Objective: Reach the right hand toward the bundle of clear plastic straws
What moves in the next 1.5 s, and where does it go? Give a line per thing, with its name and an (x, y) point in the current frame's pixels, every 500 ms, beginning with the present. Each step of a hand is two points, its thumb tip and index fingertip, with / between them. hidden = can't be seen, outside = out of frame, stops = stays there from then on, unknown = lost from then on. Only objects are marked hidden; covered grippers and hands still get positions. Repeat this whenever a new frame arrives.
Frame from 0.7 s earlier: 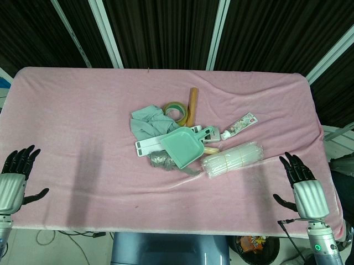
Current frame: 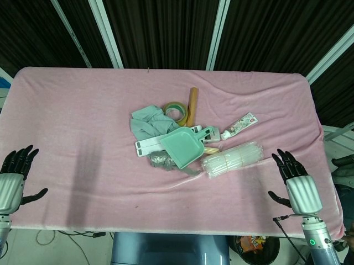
right robot hand: (269, 192)/(272, 154) (256, 178)/(249, 143) (244, 170)/(230, 141) (235, 171)/(224, 151)

